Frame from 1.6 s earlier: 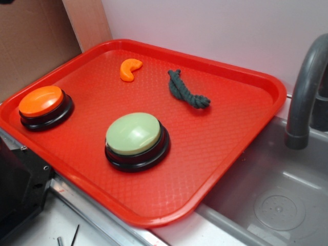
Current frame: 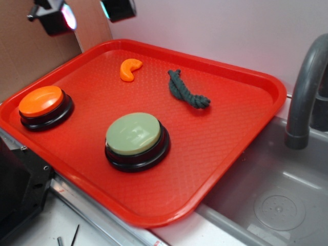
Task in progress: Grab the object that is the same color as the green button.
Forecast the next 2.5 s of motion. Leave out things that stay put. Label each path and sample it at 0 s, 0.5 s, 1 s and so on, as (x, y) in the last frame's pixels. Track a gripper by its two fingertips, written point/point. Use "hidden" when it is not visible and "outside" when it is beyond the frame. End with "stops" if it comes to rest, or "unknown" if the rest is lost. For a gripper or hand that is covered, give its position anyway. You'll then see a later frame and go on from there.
dark green rope: (186, 93) (186, 93) (186, 93) (189, 95) (178, 89) (163, 81)
robot's right gripper: (72, 31)/(119, 18) (131, 54)/(174, 46) (161, 84)/(200, 80) (173, 93)/(201, 89) (175, 92)/(190, 91) (157, 56)/(171, 57)

